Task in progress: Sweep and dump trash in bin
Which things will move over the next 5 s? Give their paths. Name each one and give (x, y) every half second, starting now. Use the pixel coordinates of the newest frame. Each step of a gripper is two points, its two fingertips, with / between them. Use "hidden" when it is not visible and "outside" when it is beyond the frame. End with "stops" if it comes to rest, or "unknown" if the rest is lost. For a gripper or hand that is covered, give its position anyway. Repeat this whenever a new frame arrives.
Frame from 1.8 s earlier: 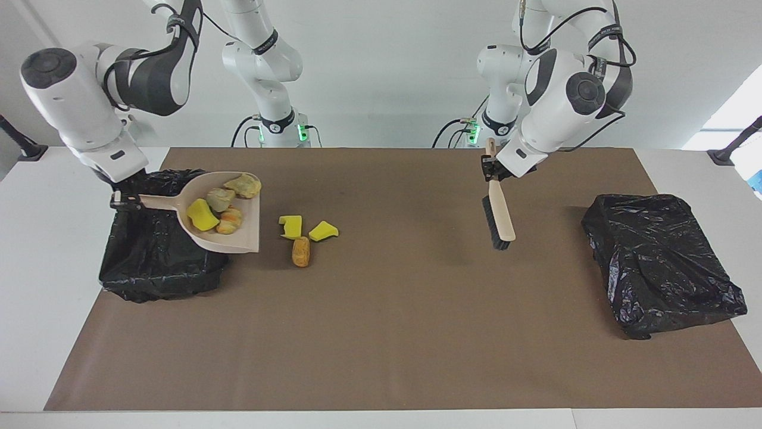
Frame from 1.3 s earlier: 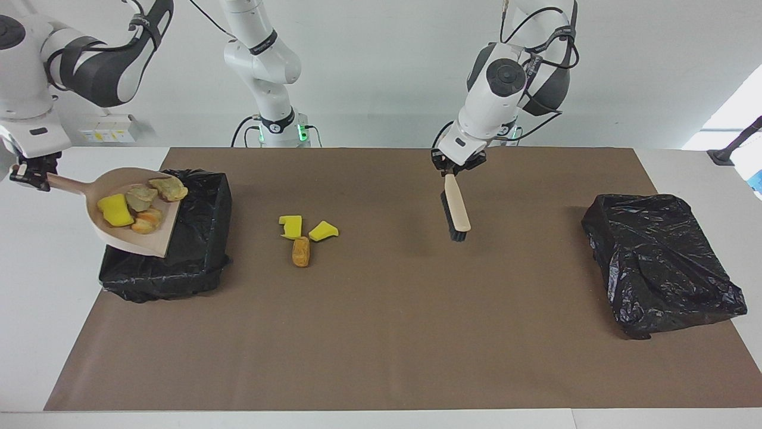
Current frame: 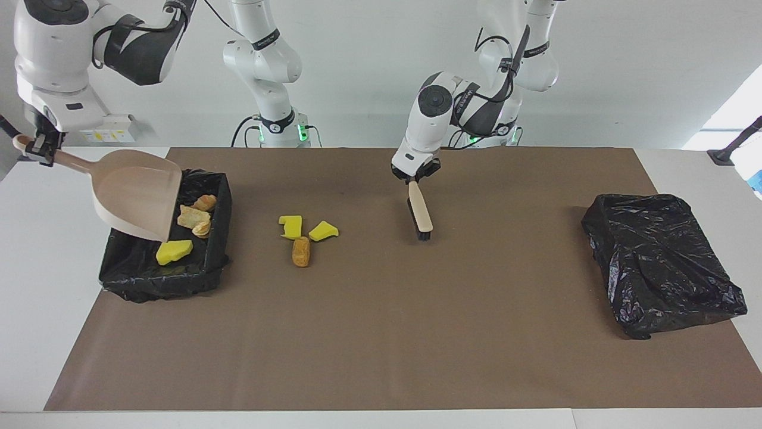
beige dustpan: (127, 192) (184, 199) (223, 213) (276, 245) (332, 276) (393, 293) (421, 304) stops
robot's left gripper: (407, 182)/(415, 181) (408, 185)/(415, 184) (409, 185)/(417, 185) (405, 187)/(432, 186) (445, 199)/(476, 195) (509, 201)/(540, 197) (550, 187)/(582, 184) (571, 162)/(605, 160) (579, 164)/(614, 162) (563, 211)/(598, 208) (511, 247)/(548, 247)
robot's right gripper: (44, 163)/(50, 152) (106, 173)/(113, 163) (155, 177)/(165, 168) (232, 189)/(244, 183) (302, 219)/(314, 215) (374, 236)/(385, 234) (410, 250)/(422, 249) (397, 243)/(431, 241) (397, 193)/(430, 190) (393, 181)/(423, 177) (393, 181)/(420, 178)

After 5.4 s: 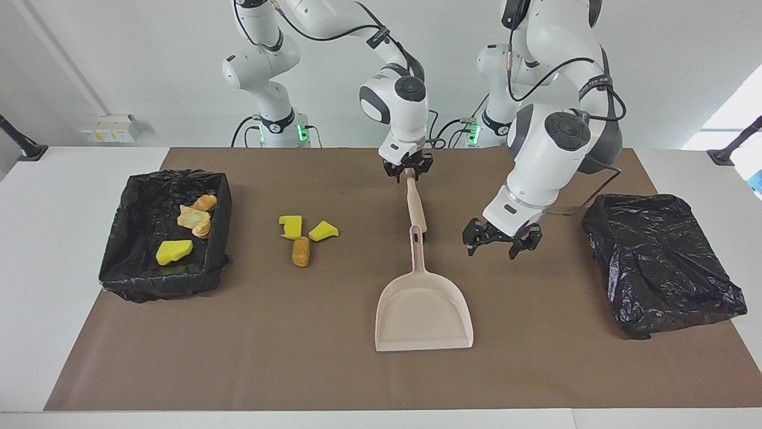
beige dustpan: (423, 305) (423, 305) (423, 305) (423, 305) (427, 299) (452, 271) (441, 225) (418, 214) (418, 210) (422, 214) (429, 219)
beige hand brush with black bristles: (414, 201) (414, 198) (387, 188) (338, 209) (290, 223) (269, 218) (277, 216) (333, 227) (366, 216) (392, 199) (370, 211)
notched yellow sponge piece: (290, 226) (290, 226) (290, 226) (290, 226) (290, 226) (290, 226) (297, 228) (350, 236) (385, 227) (424, 209) (436, 211)
wedge-shaped yellow sponge piece: (323, 231) (323, 231) (323, 231) (323, 231) (323, 231) (323, 231) (327, 231) (364, 232) (390, 230) (428, 213) (436, 218)
brown oblong nugget: (301, 251) (301, 251) (301, 251) (301, 251) (301, 251) (301, 251) (307, 254) (345, 276) stops
robot's left gripper: (472, 253)/(510, 256) (441, 261)/(477, 265) (413, 253)/(446, 259) (407, 251)/(433, 255) (426, 246)/(437, 248) (480, 217)/(491, 223) (476, 182)/(483, 189) (458, 179)/(464, 187) (459, 178)/(465, 186) (460, 181)/(466, 188) (467, 184)/(474, 191)
robot's right gripper: (399, 181)/(416, 179) (405, 176)/(412, 175) (383, 162)/(391, 161) (332, 177)/(340, 177) (280, 192)/(289, 191) (261, 191)/(269, 190) (271, 189)/(279, 188) (326, 201)/(334, 200) (348, 193)/(356, 190) (370, 176)/(376, 171) (346, 188)/(353, 183)

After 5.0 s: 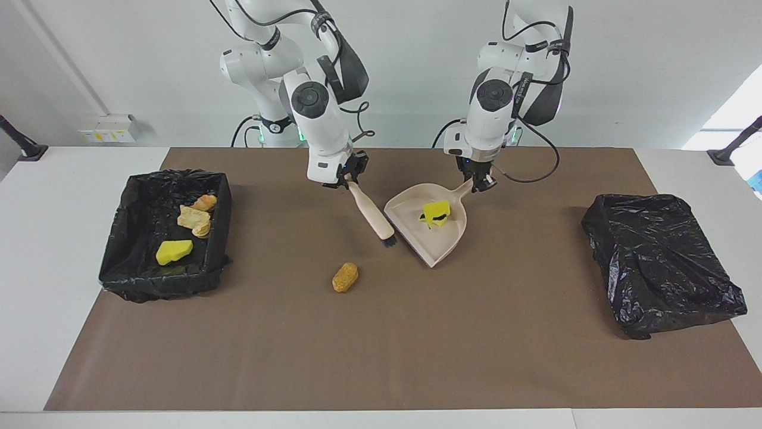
beige dustpan: (429, 219) (434, 227) (434, 231) (433, 232) (433, 232) (433, 232) (452, 242) (519, 243) (621, 243) (678, 226) (691, 207)
beige hand brush with black bristles: (370, 211) (323, 254) (327, 271) (357, 258) (376, 244) (415, 214) (384, 193) (389, 171) (411, 174) stops
notched yellow sponge piece: (436, 211) (440, 217) (440, 222) (439, 223) (440, 223) (451, 226) (470, 232) (535, 231) (630, 226) (691, 211) (709, 195)
wedge-shaped yellow sponge piece: (436, 218) (440, 225) (441, 230) (439, 231) (440, 231) (451, 235) (465, 242) (525, 240) (617, 239) (676, 222) (695, 204)
brown oblong nugget: (345, 276) (345, 276) (350, 272) (369, 254) (391, 240) (433, 219) (444, 227) (504, 233) (594, 236) (650, 216) (665, 192)
robot's left gripper: (467, 184)/(474, 191) (472, 192)/(480, 199) (471, 195)/(479, 202) (469, 196)/(477, 202) (469, 196)/(477, 203) (468, 197)/(476, 203) (476, 200)/(485, 206) (529, 191)/(541, 195) (604, 185)/(617, 186) (672, 171)/(686, 175) (722, 152)/(736, 158)
robot's right gripper: (346, 188)/(354, 183) (289, 232)/(298, 229) (301, 247)/(309, 243) (332, 232)/(340, 228) (356, 218)/(364, 214) (396, 187)/(403, 184) (363, 165)/(371, 161) (376, 144)/(383, 143) (407, 153)/(414, 152) (405, 155)/(412, 155) (401, 150)/(409, 150)

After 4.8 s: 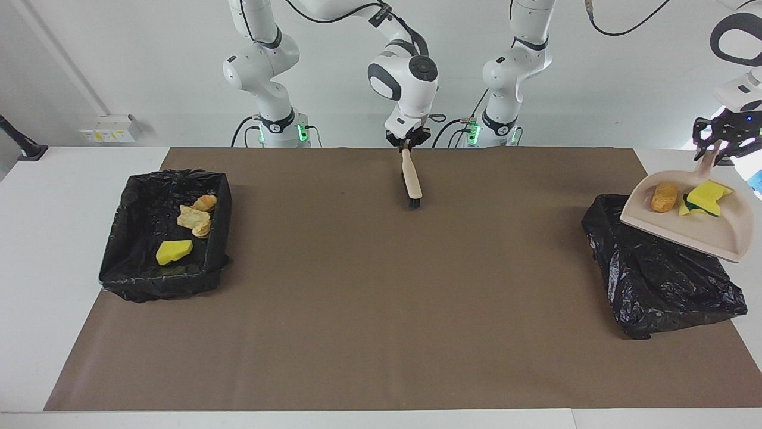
beige dustpan: (692, 211) (691, 202) (697, 212) (704, 223) (713, 235) (728, 241) (731, 213) (707, 205) (633, 243) (502, 282) (435, 292)
notched yellow sponge piece: (707, 197) (711, 192) (700, 208) (687, 224) (667, 244) (643, 273) stops
wedge-shaped yellow sponge piece: (692, 206) (700, 202) (695, 216) (689, 232) (677, 247) (654, 259) (654, 259) (654, 259) hidden (654, 259) (654, 259)
brown oblong nugget: (664, 197) (667, 186) (654, 200) (643, 214) (644, 225) (643, 244) (643, 244) (643, 244) hidden (643, 244) (643, 244)
robot's left gripper: (702, 157)/(716, 162) (737, 153)/(750, 161) (752, 174)/outside outside outside outside outside (736, 136)/(755, 140) (599, 179)/(614, 180) (487, 223)/(500, 225) (425, 239)/(436, 241)
robot's right gripper: (401, 151)/(408, 150) (400, 148)/(416, 148) (383, 151)/(405, 150) (348, 156)/(374, 151) (285, 173)/(324, 167) (236, 172)/(279, 168) (185, 170)/(229, 171) (164, 166)/(205, 170) (165, 168)/(207, 168) (166, 167)/(208, 168) (174, 161)/(217, 162)

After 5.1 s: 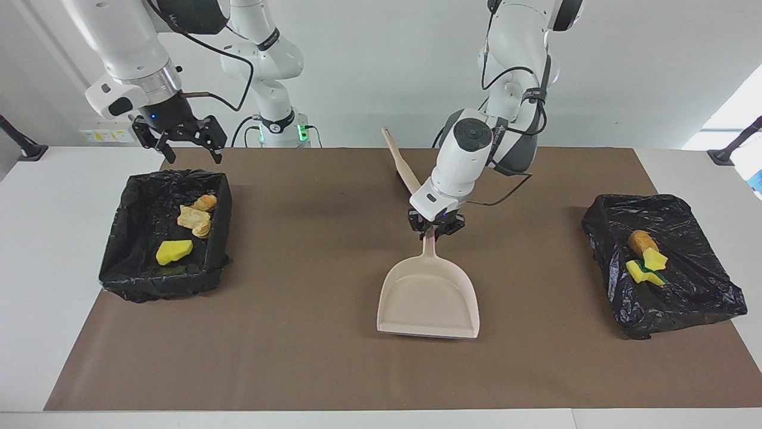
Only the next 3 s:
beige dustpan: (429, 292) (396, 290) stops
robot's left gripper: (422, 238)/(433, 239) (397, 239)/(408, 240) (397, 242)/(408, 243) (391, 240)/(420, 242) (447, 228)/(481, 226) (528, 210)/(563, 209) (572, 189)/(608, 192)

